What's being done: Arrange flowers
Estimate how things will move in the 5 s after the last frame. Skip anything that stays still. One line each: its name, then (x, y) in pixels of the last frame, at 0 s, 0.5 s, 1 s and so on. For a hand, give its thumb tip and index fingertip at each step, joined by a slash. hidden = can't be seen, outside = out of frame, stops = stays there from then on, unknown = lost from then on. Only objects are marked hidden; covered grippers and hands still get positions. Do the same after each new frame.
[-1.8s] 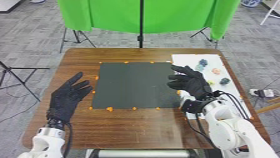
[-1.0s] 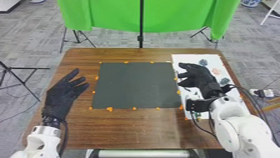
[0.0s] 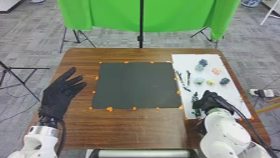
green leafy sprig: (196, 105) hidden hidden hidden hidden hidden hidden hidden (106, 97) stops
left hand: (86, 83)/(74, 68) (85, 84)/(73, 70) (84, 85)/(73, 70) (84, 83)/(72, 68) (82, 81)/(71, 66) (87, 69)/(76, 51) (94, 54)/(82, 35) (94, 53)/(82, 33) (93, 52)/(82, 32) (87, 57)/(76, 39) (80, 67)/(68, 50)
right hand: (193, 106)/(203, 97) (190, 105)/(196, 99) (189, 106)/(193, 100) (191, 103)/(195, 97) (169, 89)/(173, 83) (142, 87)/(144, 81) (115, 89)/(114, 83) (107, 91)/(106, 85) (102, 92)/(102, 84) (105, 88)/(108, 77) (139, 84)/(147, 73)

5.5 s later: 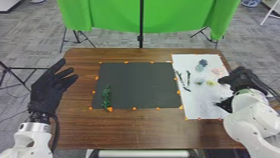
thin branched sprig with olive buds: (228, 106) (228, 106) (227, 107) (226, 102) (177, 87) (146, 89) (127, 95) (128, 97) stops
right hand: (218, 81)/(229, 75) (224, 97)/(233, 91) (228, 110)/(234, 105) (229, 103)/(234, 98) (182, 87)/(186, 81) (149, 88)/(151, 82) (127, 92)/(129, 85) (128, 88)/(132, 80) (129, 84)/(135, 74) (156, 77)/(164, 68) (176, 75)/(183, 68)

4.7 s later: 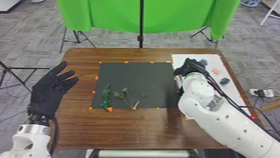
dark forked sprig: hidden hidden hidden (184, 78) (185, 71) (178, 71) (150, 93) (152, 96) stops
right hand: (174, 73)/(183, 66) (177, 76)/(183, 69) (179, 79)/(183, 73) (181, 78)/(184, 72) (182, 71)/(185, 66) (176, 71)/(180, 66) (147, 91)/(151, 85) (150, 93)/(155, 87) (155, 91)/(161, 84) (177, 77)/(184, 69) (198, 76)/(204, 70)

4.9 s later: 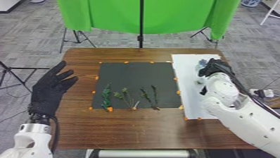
pale blue-white flower: (199, 81) hidden hidden (111, 82) (88, 93) (97, 95) stops
left hand: (77, 78)/(65, 62) (77, 78)/(64, 62) (77, 72)/(63, 55) (76, 66)/(63, 47) (80, 56)/(67, 36) (81, 55)/(69, 35) (69, 69)/(53, 52) (72, 80)/(58, 65) stops
right hand: (199, 74)/(205, 68) (195, 82)/(199, 78) (154, 83)/(155, 77) (112, 84)/(111, 77) (88, 93)/(84, 86) (97, 92)/(94, 79) (106, 80)/(110, 68) (184, 71)/(188, 64) (192, 74)/(196, 67) (200, 77)/(203, 71) (198, 79)/(201, 73)

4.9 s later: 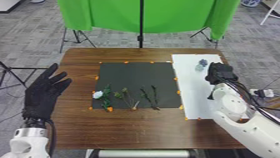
dark teal flower: hidden hidden (224, 81) (224, 81) (224, 81) (224, 81) hidden (224, 81) hidden (205, 78) (167, 77)
left hand: (71, 80)/(57, 65) (76, 73)/(62, 56) (80, 66)/(67, 48) (81, 64)/(69, 46) (80, 66)/(68, 48) (78, 71)/(65, 54) (74, 81)/(61, 64) (74, 83)/(60, 67) (74, 84)/(60, 69) (73, 85)/(59, 70) (73, 86)/(59, 71)
right hand: (206, 79)/(210, 74) (164, 78)/(165, 71) (123, 77)/(120, 69) (106, 77)/(102, 67) (106, 78)/(103, 66) (109, 76)/(109, 62) (159, 67)/(162, 55) (207, 77)/(214, 69) (219, 85)/(224, 79) (209, 80)/(213, 75) (165, 76)/(166, 70)

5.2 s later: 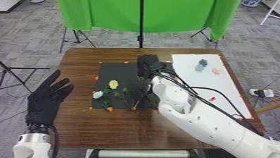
dark teal flower: (141, 77) hidden hidden (118, 91) stops
light teal flower: (199, 68) (199, 68) (199, 68) (199, 68) (199, 68) (199, 68) hidden hidden hidden hidden (129, 89)
left hand: (73, 86)/(59, 71) (74, 83)/(60, 68) (75, 81)/(62, 66) (77, 83)/(63, 67) (77, 84)/(63, 68) (77, 85)/(63, 70) stops
right hand: (140, 75)/(139, 69) (117, 86)/(114, 78) (116, 90)/(113, 81) (116, 90)/(113, 79) (151, 78)/(152, 69) (186, 65)/(191, 58) (198, 65)/(203, 59) (194, 71)/(198, 66) (176, 77)/(179, 72) (154, 84)/(156, 77) (133, 90)/(134, 82)

